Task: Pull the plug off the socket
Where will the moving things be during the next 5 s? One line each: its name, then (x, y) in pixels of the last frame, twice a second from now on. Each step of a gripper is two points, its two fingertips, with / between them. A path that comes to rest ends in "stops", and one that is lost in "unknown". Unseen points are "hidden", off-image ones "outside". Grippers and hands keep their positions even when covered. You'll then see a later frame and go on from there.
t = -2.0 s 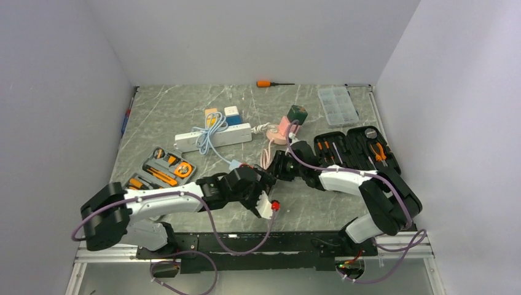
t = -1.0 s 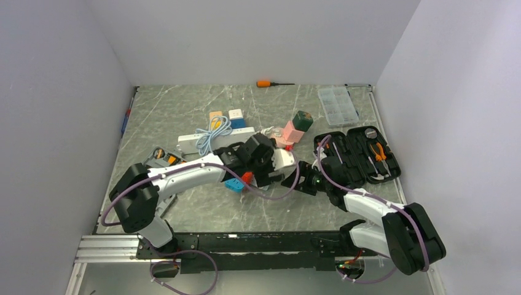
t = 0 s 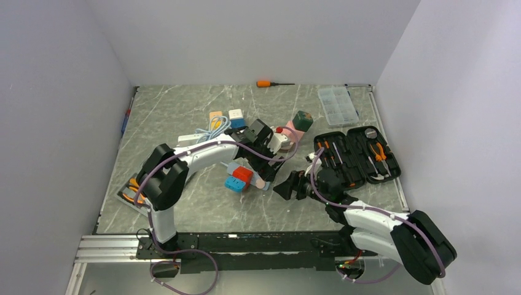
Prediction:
light blue power strip: (249, 175) (249, 175) (249, 175) (249, 174) (248, 173) (246, 170) (244, 167) stops
red cube adapter: (243, 175) (243, 175) (243, 175) (241, 174) (240, 174) (237, 172) (234, 170) stops
bright blue plug adapter: (235, 184) (235, 184) (235, 184) (233, 182) (231, 179) (227, 178) (222, 176) (219, 177) (218, 177) (219, 179) (220, 181)
pink round plug: (260, 183) (260, 183) (260, 183) (258, 181) (257, 180) (254, 179) (251, 178) stops
pink round socket with pink and green cubes: (292, 132) (292, 132) (292, 132) (292, 132) (292, 131) (293, 136) (293, 142) (293, 142) (292, 144) stops
robot's left gripper: (261, 166)/(273, 180) (260, 171)/(268, 179) (263, 168)/(271, 177) (266, 176)/(268, 177) (265, 175)/(265, 175) (260, 173)/(261, 173) (259, 173)/(259, 173) (257, 173)/(257, 173) (255, 174)/(255, 174) stops
robot's right gripper: (274, 187)/(287, 185) (273, 189)/(287, 186) (273, 189)/(286, 186) (272, 187)/(285, 184) (268, 190)/(281, 185) (253, 186)/(266, 177) (252, 186)/(258, 181) stops

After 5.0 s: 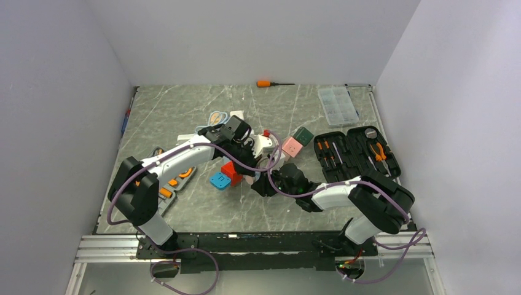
red cube adapter: (232, 172) (238, 173) (247, 174) (243, 173) (242, 172) (239, 171) (239, 170) (237, 170) (235, 172) (234, 174) (232, 176)
bright blue plug adapter: (220, 181) (227, 184) (237, 187) (236, 187) (237, 187) (234, 187) (234, 186) (231, 185) (229, 187) (229, 190) (227, 191)
pink round plug: (249, 178) (256, 176) (265, 174) (262, 173) (259, 171) (256, 170) (256, 170) (255, 171) (254, 174) stops
robot's left gripper: (253, 176)/(253, 176) (253, 177)/(253, 178) (244, 185)/(250, 200) (229, 169)/(234, 188) (223, 157)/(226, 178) (225, 151)/(227, 172) (228, 152)/(226, 173) (229, 154)/(225, 175) (228, 153)/(222, 172) (231, 157)/(224, 172) (229, 164)/(226, 169)
robot's right gripper: (253, 185)/(258, 182) (255, 184)/(260, 182) (272, 182)/(273, 182) (261, 190)/(273, 184) (254, 177)/(265, 170) (252, 175)/(259, 170) (252, 168)/(260, 163) (250, 165)/(253, 163) (252, 167)/(253, 166) stops

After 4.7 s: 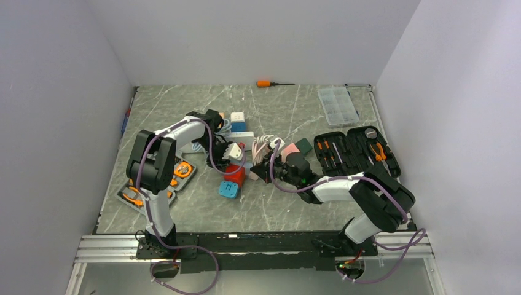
light blue power strip: (239, 167) (239, 169) (238, 170) (238, 172) (241, 165) (243, 162) (240, 178) (241, 179) (245, 174) stops
red cube adapter: (234, 174) (231, 177) (230, 179) (230, 181) (237, 173) (241, 170) (231, 186) (230, 187) (236, 179) stops
bright blue plug adapter: (229, 190) (226, 192) (226, 194) (228, 196) (238, 190) (243, 187) (229, 202) (228, 204) (234, 195) (237, 193) (234, 198)
pink round plug: (253, 175) (251, 177) (251, 178) (251, 179) (244, 186) (246, 188) (269, 175) (276, 161) (274, 167) stops
pink round socket with pink and green cubes: (291, 152) (288, 156) (287, 159) (287, 160) (287, 162) (287, 170) (290, 163) (291, 144) stops
robot's left gripper: (230, 164)/(225, 172) (228, 164)/(226, 169) (224, 170)/(223, 174) (221, 172)/(221, 177) (222, 172)/(222, 177) (228, 165)/(229, 170) (221, 176)/(220, 181) (221, 178)/(219, 183) (227, 175)/(226, 178) (229, 179)/(228, 182) (228, 182)/(227, 185)
robot's right gripper: (250, 168)/(251, 168) (249, 168)/(249, 167) (246, 174)/(247, 173) (246, 174)/(246, 174) (246, 176)/(246, 176) (239, 186)/(239, 185) (266, 167)/(266, 167) (275, 154)/(285, 152) (274, 155)/(295, 144) (252, 192)/(262, 166) (244, 199)/(248, 172)

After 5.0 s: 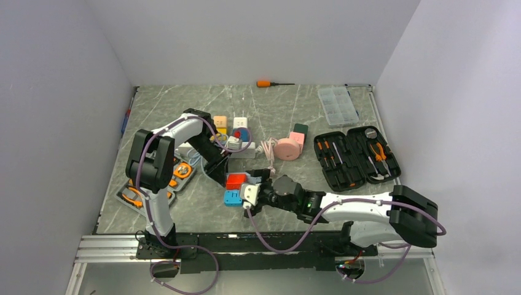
light blue power strip: (247, 177) (247, 178) (247, 179) (248, 181) (244, 177) (245, 177) (247, 179) (250, 181) (249, 185) (242, 194) (234, 199)
red cube adapter: (236, 182) (235, 183) (236, 182) (237, 184) (238, 188) (261, 185) (279, 189) (295, 193) (294, 192) stops
bright blue plug adapter: (234, 198) (233, 198) (234, 195) (235, 196) (237, 201) hidden hidden hidden hidden hidden (281, 174)
robot's left gripper: (228, 183)/(227, 186) (228, 184)/(227, 187) (228, 182)/(227, 185) (228, 184)/(228, 186) (225, 179)/(226, 182) (226, 180)/(227, 183) (229, 183)/(229, 186) (230, 184)/(231, 188) (232, 185)/(233, 189) (236, 191)/(236, 202) (234, 161)/(235, 176)
robot's right gripper: (241, 199)/(245, 172) (231, 201)/(232, 178) (232, 195)/(233, 178) (234, 196)/(235, 181) (230, 200)/(233, 182) (262, 178)/(274, 167) (287, 187)/(302, 187) (287, 190)/(303, 191) (283, 188)/(299, 189) (290, 197)/(314, 198) (285, 176)/(310, 178)

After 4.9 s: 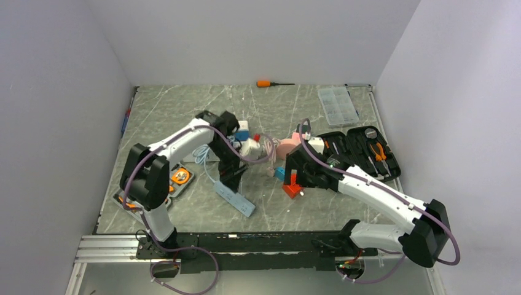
light blue power strip: (234, 199) (234, 198) (232, 196) (232, 196) (232, 196) (233, 200) (234, 204) (235, 209) (237, 213) stops
pink round socket with pink and green cubes: (292, 144) (292, 144) (292, 144) (293, 144) (293, 144) (296, 143) (299, 143) (301, 142) stops
white power strip: (219, 151) (219, 151) (219, 152) (219, 151) (219, 151) (224, 153) (229, 156) (232, 161) (236, 165) stops
yellow and peach cube adapters: hidden hidden (221, 130) (221, 130) (221, 130) (223, 132) (225, 135) (228, 139) (231, 144) (233, 146) (234, 151)
blue and white cube adapters: (241, 130) (241, 130) (241, 130) (241, 130) (241, 130) (244, 132) (247, 135) (250, 138) (253, 141) (254, 144) (255, 148)
robot's left gripper: (237, 177)/(237, 192) (184, 139)/(193, 149) (180, 154)/(190, 165) (179, 138)/(186, 157) (187, 144)/(189, 153) (192, 150)/(193, 156) (193, 158)/(193, 164) (196, 162)/(196, 168) (203, 173)/(203, 180) (205, 176)/(204, 184) (206, 177)/(204, 186)
robot's right gripper: (288, 180)/(313, 182) (268, 161)/(293, 160) (247, 160)/(271, 157) (245, 156)/(269, 154) (247, 149)/(270, 149) (242, 147)/(265, 149) (239, 144)/(262, 146) (241, 165)/(262, 169) (237, 155)/(258, 161) (233, 120)/(257, 122) (216, 133)/(238, 126)

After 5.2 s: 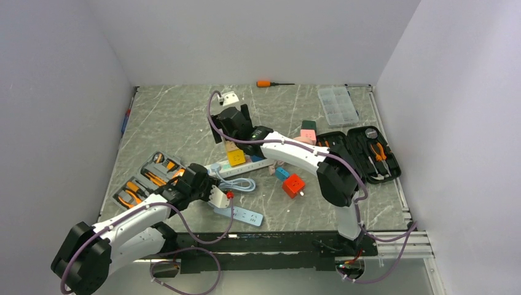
yellow and peach cube adapters: (234, 152) (236, 154) (235, 157) (237, 162) (238, 163) (238, 162) (237, 161) (237, 161) (238, 160) (242, 157) (245, 155)
blue and white cube adapters: (256, 149) (257, 152) (257, 154) (258, 158) (259, 159) (260, 158) (260, 157) (259, 156) (259, 155) (262, 153) (264, 152)
robot's left gripper: (206, 177)/(204, 186) (207, 178)/(204, 187) (209, 175)/(203, 198) (201, 169)/(205, 192) (199, 168)/(206, 185) (193, 155)/(201, 171) (185, 158)/(196, 173) (185, 158)/(196, 174) (190, 166)/(198, 183) (189, 162)/(193, 185) (200, 168)/(199, 190)
robot's right gripper: (217, 131)/(239, 123) (228, 133)/(247, 128) (230, 144)/(248, 140) (232, 143)/(251, 141) (243, 145)/(265, 142) (218, 175)/(238, 161) (207, 196)/(220, 181) (213, 188)/(221, 180) (218, 181)/(218, 181) (223, 183)/(224, 182) (224, 178)/(224, 178)

